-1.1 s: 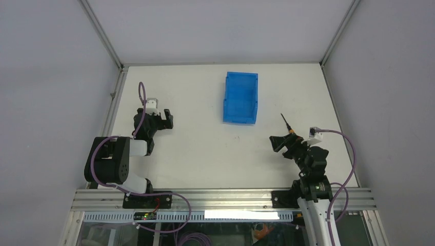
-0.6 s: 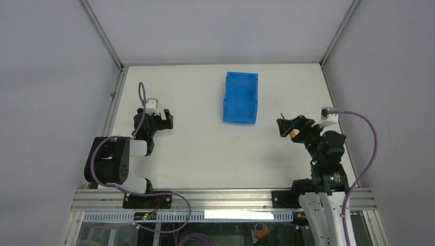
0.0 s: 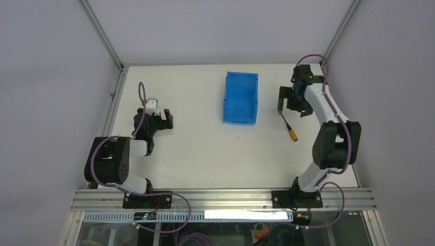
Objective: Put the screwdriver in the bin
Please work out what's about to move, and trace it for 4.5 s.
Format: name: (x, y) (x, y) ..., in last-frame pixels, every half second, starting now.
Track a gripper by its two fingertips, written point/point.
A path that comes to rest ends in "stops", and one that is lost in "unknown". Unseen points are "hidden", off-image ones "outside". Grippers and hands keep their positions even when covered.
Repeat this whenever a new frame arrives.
orange-handled screwdriver: (290, 128) (290, 128) (292, 117) (276, 100) (237, 94) (237, 105) stops
robot's right gripper: (281, 113)/(301, 115) (284, 134)/(292, 134) (292, 124)/(294, 124) (280, 104)/(282, 105) (233, 99)/(236, 99) (235, 110)/(240, 110) (236, 97)/(245, 98) (257, 110)/(277, 112) (262, 133)/(280, 135) (262, 129)/(279, 132)

